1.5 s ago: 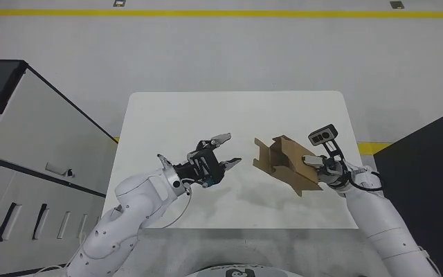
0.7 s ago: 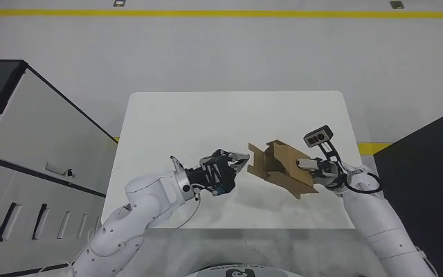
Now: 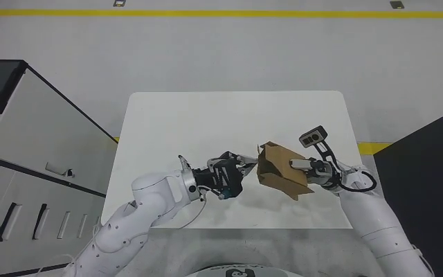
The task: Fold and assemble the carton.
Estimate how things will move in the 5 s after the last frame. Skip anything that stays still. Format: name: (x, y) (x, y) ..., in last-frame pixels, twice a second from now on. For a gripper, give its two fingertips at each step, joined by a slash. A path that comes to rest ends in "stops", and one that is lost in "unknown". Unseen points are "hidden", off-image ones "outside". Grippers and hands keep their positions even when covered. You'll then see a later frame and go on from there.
robot's left gripper: (259, 161)/(259, 162) (264, 165)/(264, 165) (266, 168)/(266, 169) (264, 166)/(264, 167) (263, 167)/(263, 167) (264, 169)/(264, 169) stops
robot's right gripper: (287, 166)/(286, 166) (285, 167)/(284, 167) (281, 168)/(281, 168) (283, 167)/(282, 167) (284, 164)/(284, 164) (285, 165)/(285, 165) (280, 166)/(280, 166) stops

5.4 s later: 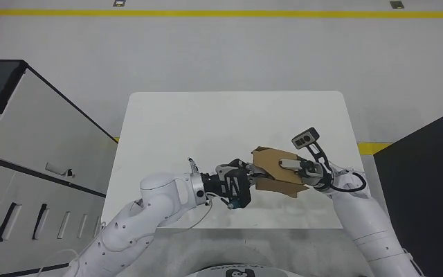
brown cardboard carton: (278, 171) (283, 171) (286, 167) (285, 163) (282, 162) (280, 164) (278, 164) (278, 164) (280, 165) (283, 165) (287, 166)
robot's left gripper: (268, 171)/(268, 172) (259, 163)/(259, 164) (256, 162)/(256, 163) (256, 164)/(256, 164) (266, 170)/(266, 170) (270, 173)/(270, 173) (272, 174)/(272, 174) (272, 172)/(272, 172) (277, 178)/(277, 179) (270, 170)/(270, 171) (254, 152)/(254, 153)
robot's right gripper: (277, 166)/(276, 166) (284, 165)/(283, 165) (289, 160)/(289, 160) (287, 155)/(286, 155) (280, 155)/(280, 156) (278, 160)/(278, 160) (277, 160)/(277, 160) (276, 160)/(276, 160) (276, 162)/(276, 162) (281, 161)/(281, 162) (287, 163)/(287, 163)

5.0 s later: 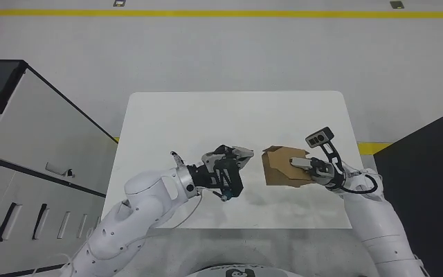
brown cardboard carton: (287, 166) (284, 170) (282, 170) (282, 169) (281, 168) (281, 168) (280, 169) (279, 170) (282, 172) (283, 174) (281, 177)
robot's left gripper: (254, 152)/(254, 153) (258, 148)/(258, 148) (269, 158)/(269, 158) (271, 158)/(271, 159) (270, 155)/(270, 156) (275, 160)/(275, 161) (271, 159)/(272, 159) (278, 166)/(278, 167) (271, 158)/(271, 159) (264, 154)/(264, 154) (271, 162)/(271, 163)
robot's right gripper: (287, 163)/(287, 163) (283, 168)/(282, 168) (280, 167)/(280, 167) (282, 165)/(281, 165) (283, 164)/(282, 164) (278, 166)/(278, 166) (279, 167)/(279, 167) (275, 170)/(275, 170) (278, 170)/(277, 170) (276, 173)/(276, 173) (275, 177)/(275, 177)

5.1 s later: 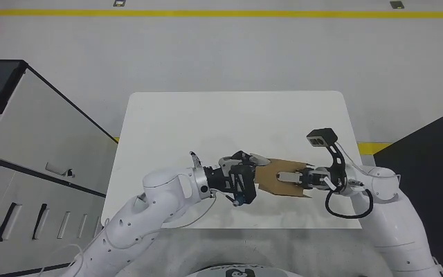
brown cardboard carton: (281, 177) (282, 178) (286, 176) (291, 173) (293, 169) (293, 167) (291, 165) (286, 164) (281, 164) (279, 164) (276, 164)
robot's left gripper: (271, 162)/(272, 163) (277, 168)/(277, 169) (261, 156)/(261, 157) (248, 137)/(254, 167) (225, 138)/(234, 187) (225, 145)/(238, 193) (229, 153)/(244, 193) (232, 151)/(250, 181) (242, 158)/(253, 174) (246, 161)/(254, 174) (253, 169)/(254, 170)
robot's right gripper: (275, 177)/(275, 177) (274, 179)/(273, 179) (278, 176)/(278, 176) (280, 172)/(280, 172) (285, 169)/(285, 169) (284, 168)/(283, 168) (278, 167)/(278, 167) (273, 166)/(273, 166) (266, 167)/(266, 166) (263, 166)/(263, 166) (260, 168)/(260, 167)

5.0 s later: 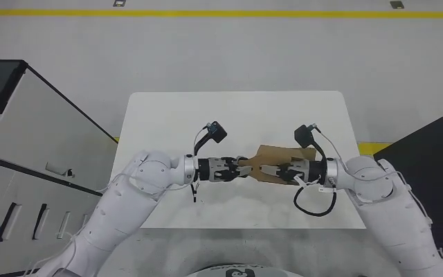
brown cardboard carton: (276, 164) (271, 161) (270, 159) (271, 158) (274, 159) (289, 159) (289, 159) stops
robot's right gripper: (260, 168)/(260, 167) (268, 172)/(270, 158) (287, 171)/(284, 156) (295, 162)/(295, 161) (286, 158)/(286, 158) (280, 156)/(280, 156) (279, 158)/(279, 157) (277, 158)/(277, 158) (272, 157)/(272, 157) (274, 158)/(274, 158) (275, 164)/(275, 163)

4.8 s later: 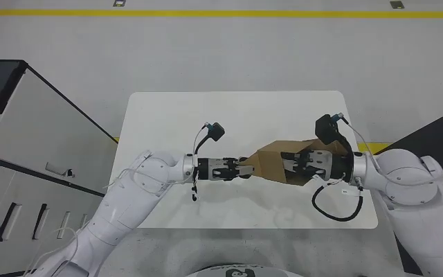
robot's right gripper: (275, 161)/(275, 160) (274, 165)/(275, 165) (275, 165)/(275, 165) (273, 161)/(273, 160) (266, 160)/(266, 160) (266, 157)/(266, 157) (273, 157)/(273, 157) (271, 157)/(272, 157) (271, 160)/(271, 160) (273, 163)/(274, 163) (279, 163)/(279, 162)

